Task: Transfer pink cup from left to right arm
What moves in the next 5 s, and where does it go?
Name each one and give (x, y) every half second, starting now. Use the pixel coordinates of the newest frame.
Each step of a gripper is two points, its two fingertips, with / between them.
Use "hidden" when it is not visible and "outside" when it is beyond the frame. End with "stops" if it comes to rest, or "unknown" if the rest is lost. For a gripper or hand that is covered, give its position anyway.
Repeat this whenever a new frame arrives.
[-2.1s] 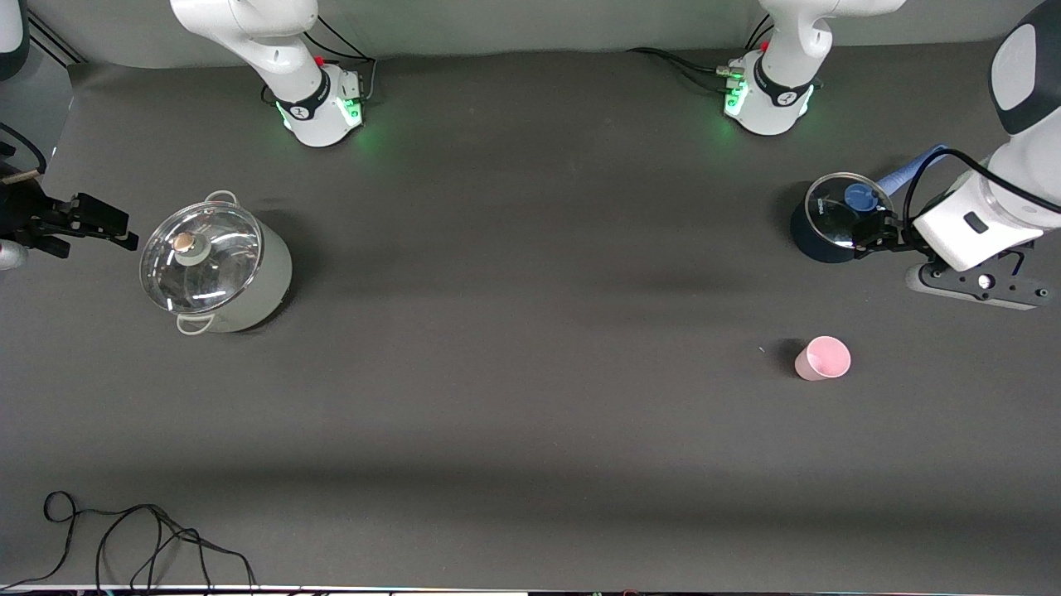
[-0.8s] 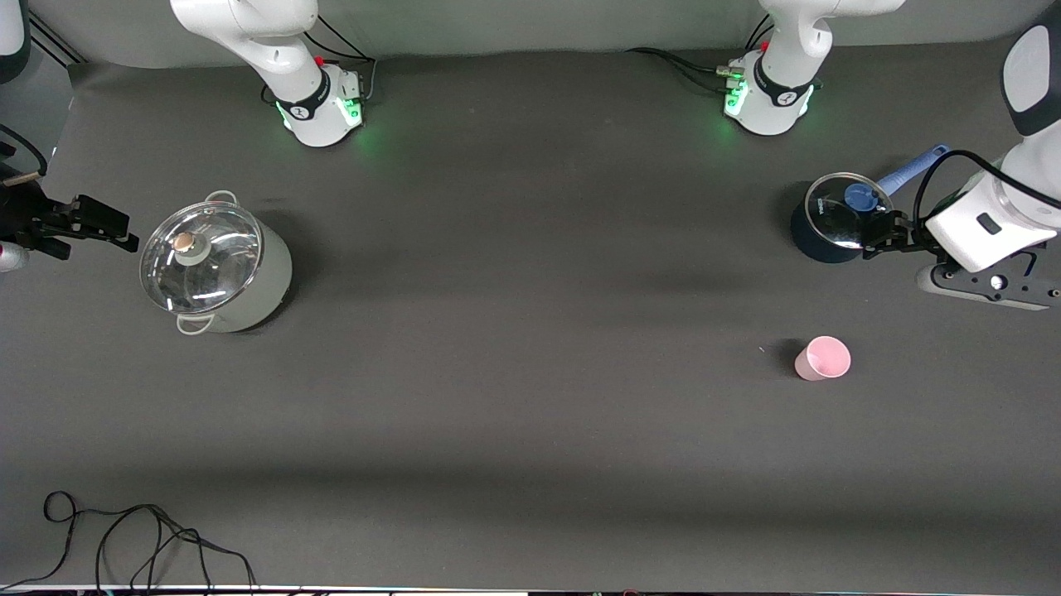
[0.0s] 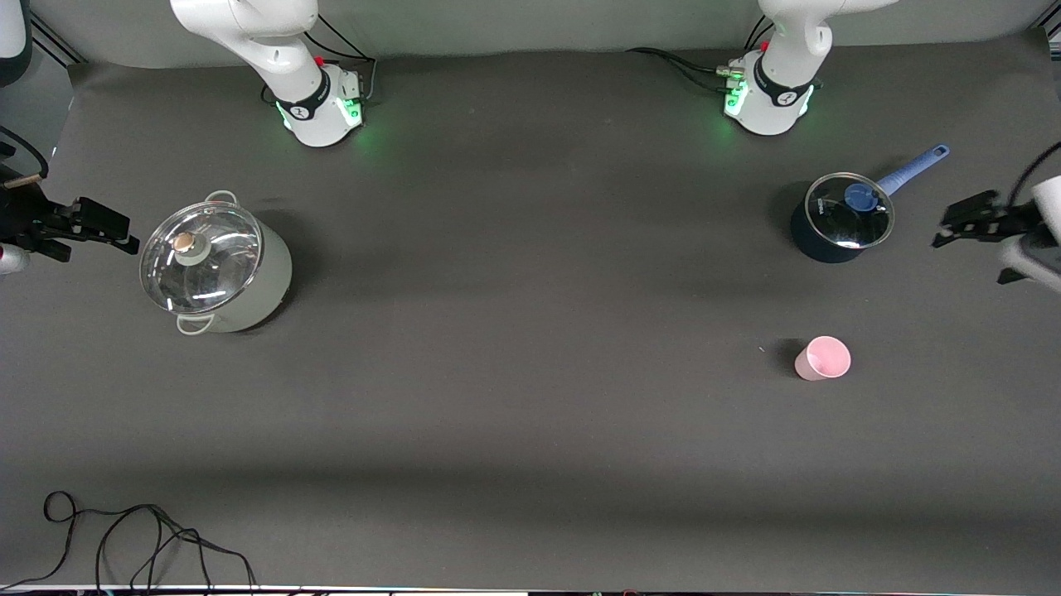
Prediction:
pink cup: (822, 359) (822, 359) (822, 359) (822, 359) (822, 359) (822, 360) (811, 365) (770, 381) (701, 408) (608, 404) (506, 378)
robot's left gripper: (937, 243)/(999, 277) (996, 273)/(1031, 327) (971, 311)/(993, 366) (901, 327)/(914, 376) (852, 336)/(864, 381) (817, 345)/(829, 389) (793, 359)/(801, 389) (754, 372)/(760, 404) (676, 409)/(685, 446) (579, 406)/(592, 445) (474, 372)/(494, 411)
robot's right gripper: (71, 255)/(134, 249) (72, 256)/(135, 250) (72, 257)/(135, 251) (72, 258)/(136, 251) (73, 258)/(136, 252) (73, 259)/(136, 252) (73, 259)/(136, 252) (73, 259)/(136, 252) (73, 257)/(135, 254) (78, 243)/(126, 267) (87, 243)/(130, 273)

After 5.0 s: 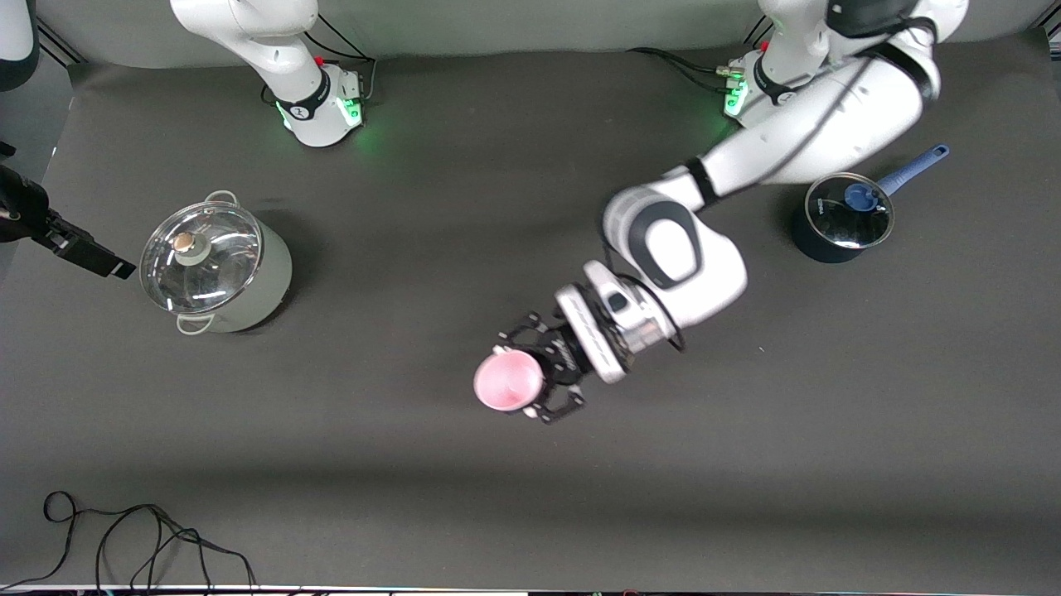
pink cup: (509, 381) (470, 351) (432, 322) (393, 293) (392, 295) (393, 296) (393, 296) (394, 296) (393, 298) (390, 306) (349, 332)
robot's left gripper: (483, 376)/(503, 415) (396, 317)/(419, 354) (378, 300)/(400, 336) (371, 297)/(392, 333) (371, 299)/(393, 334) (374, 302)/(395, 337) (374, 303)/(395, 338) (374, 303)/(395, 338) (373, 303)/(395, 338) (376, 299)/(407, 349) (383, 310)/(417, 361)
robot's right gripper: (86, 241)/(129, 272) (110, 269)/(157, 299) (193, 246)/(229, 275) (298, 220)/(339, 248) (351, 234)/(397, 262) (351, 253)/(396, 283) (350, 272)/(393, 304) (355, 281)/(393, 310) (373, 296)/(378, 300) (371, 298)/(373, 299) (343, 316)/(344, 317)

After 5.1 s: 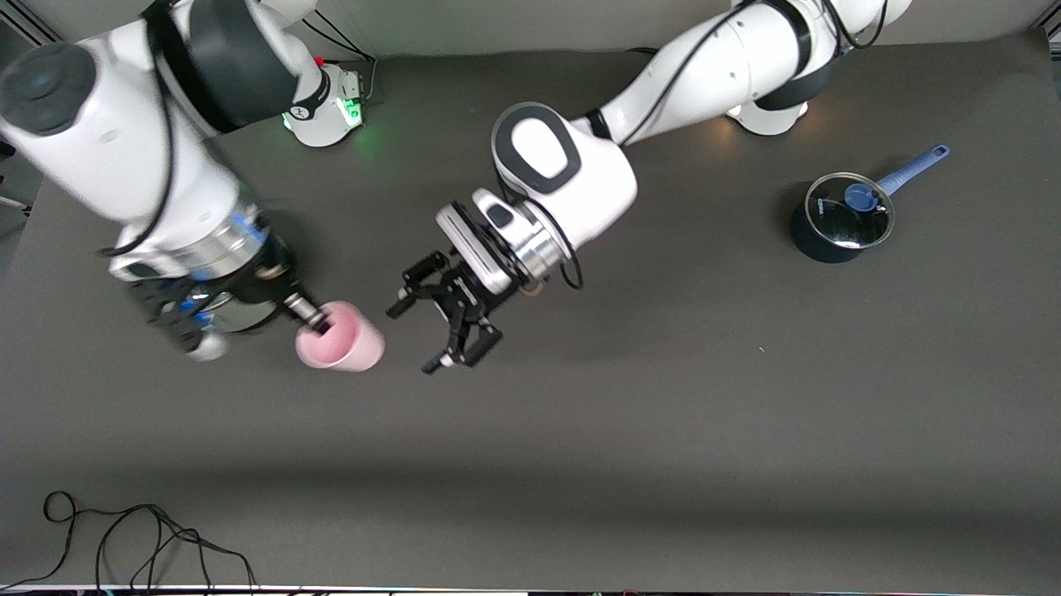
pink cup: (340, 338) (115, 389) (45, 369) (107, 388) (186, 412) (195, 411) (203, 411) stops
robot's left gripper: (389, 321)/(423, 373) (465, 381)/(486, 444) (597, 384)/(602, 451) (664, 353)/(663, 420) (740, 304)/(737, 371) (828, 270)/(834, 339) (856, 269)/(874, 336) (840, 274)/(895, 324) (807, 270)/(876, 295) (813, 267)/(883, 290) (823, 261)/(893, 280)
robot's right gripper: (318, 330)/(320, 332) (102, 385)/(103, 386) outside/(1, 369) (106, 412)/(108, 412) (166, 418)/(168, 417) (180, 418)/(182, 417) (181, 419)/(189, 418) (159, 423)/(197, 414) (96, 381)/(147, 368) (106, 345)/(167, 339) (50, 291)/(117, 288)

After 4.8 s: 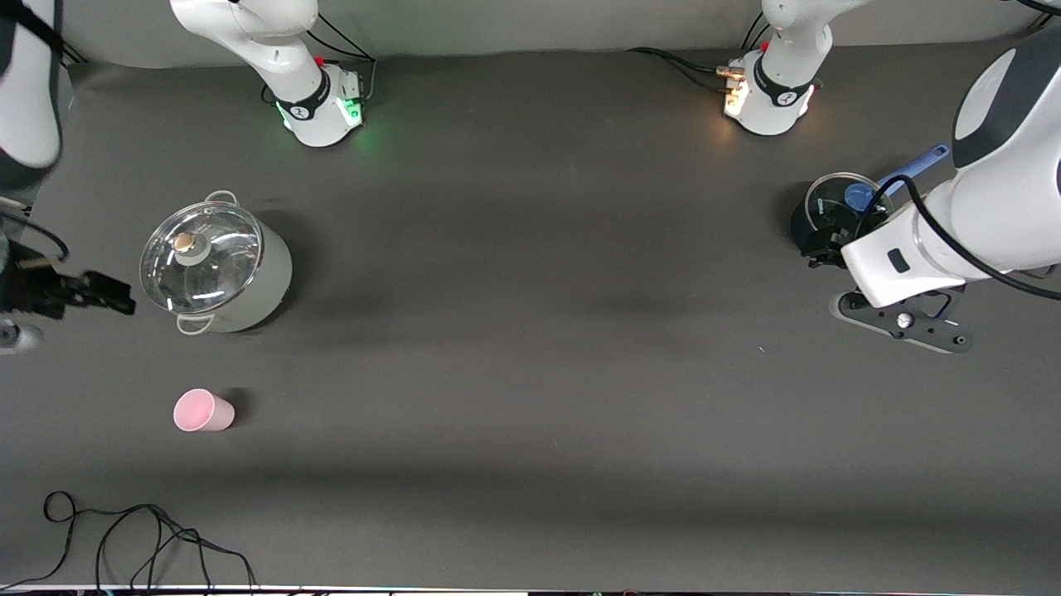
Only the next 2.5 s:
robot's left gripper: (817, 261)/(886, 283) (832, 260)/(907, 273) (846, 268)/(920, 285) (898, 267)/(969, 282) (899, 251)/(966, 264) (917, 255)/(990, 267)
robot's right gripper: (65, 313)/(130, 309) (34, 278)/(102, 276) (35, 258)/(102, 258) (62, 274)/(128, 272) (62, 272)/(127, 270) (67, 261)/(132, 259)

